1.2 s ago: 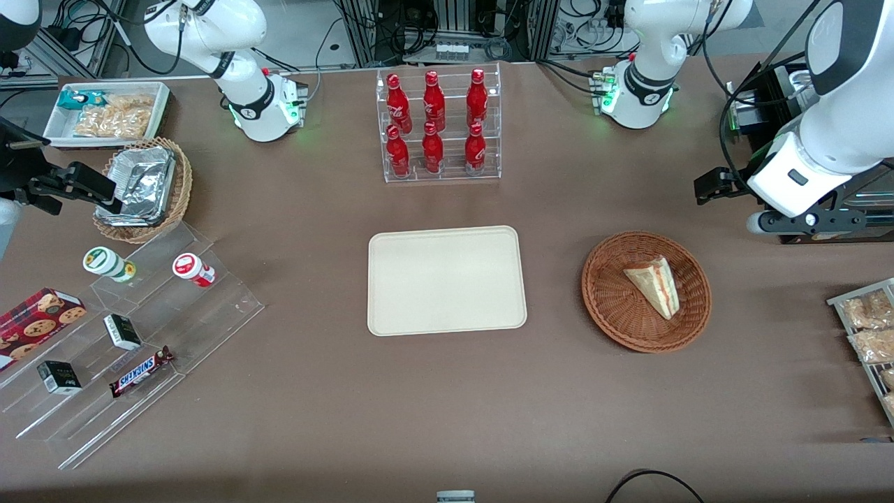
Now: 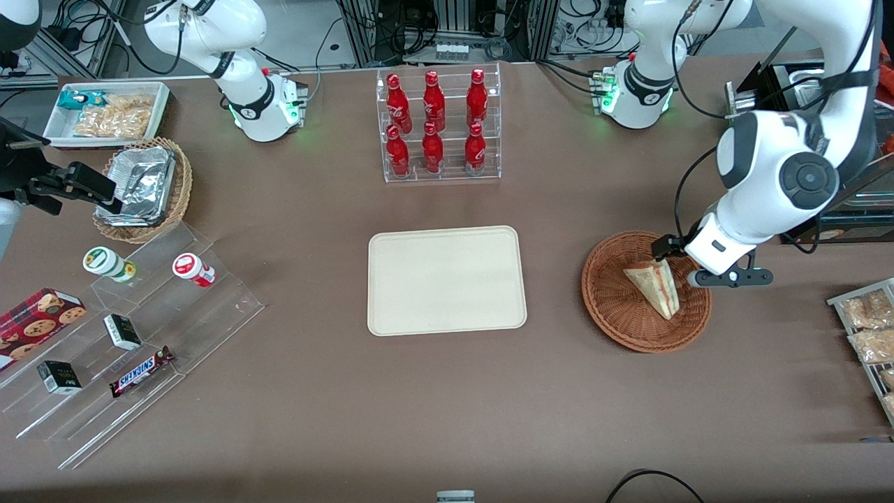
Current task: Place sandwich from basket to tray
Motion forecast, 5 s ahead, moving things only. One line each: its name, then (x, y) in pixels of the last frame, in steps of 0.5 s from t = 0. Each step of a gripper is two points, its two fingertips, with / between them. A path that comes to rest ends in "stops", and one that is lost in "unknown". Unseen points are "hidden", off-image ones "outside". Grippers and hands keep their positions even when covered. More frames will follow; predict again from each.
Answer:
triangular sandwich: (654, 285) (654, 285) (654, 285) (654, 285) (655, 284) (653, 281) (603, 277) (542, 283) (486, 284) (456, 283) (450, 281)
gripper: (659, 257)/(702, 256) (656, 267)/(694, 258) (653, 280)/(680, 257) (647, 286)/(671, 261) (644, 284)/(657, 269) (654, 272)/(660, 268) (602, 261)/(608, 259) (541, 267)/(547, 266) (485, 269)/(492, 268) (453, 271)/(459, 270) (447, 268)/(457, 265)

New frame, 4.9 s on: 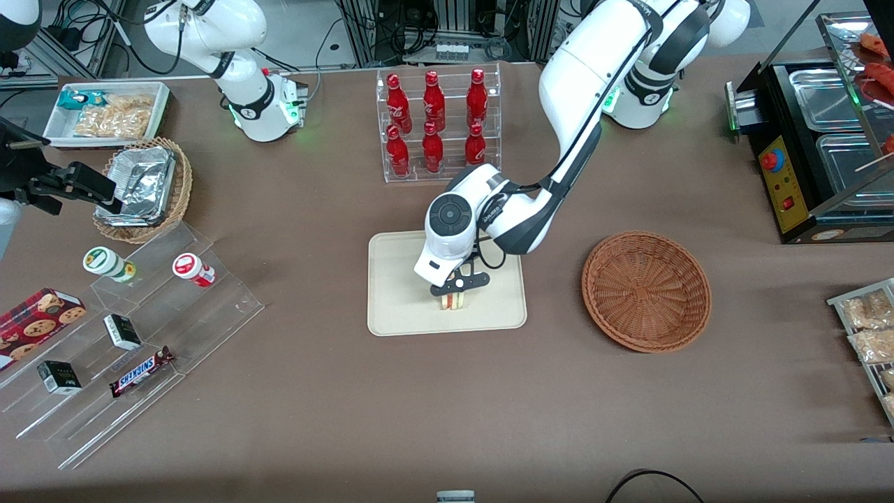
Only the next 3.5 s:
gripper: (448, 267)/(455, 265) (432, 272)/(463, 264) (451, 265)/(491, 253) (520, 281)/(559, 263) (542, 279)/(582, 259) (601, 257)/(647, 242) (668, 209)/(722, 206) (733, 184)/(793, 187)

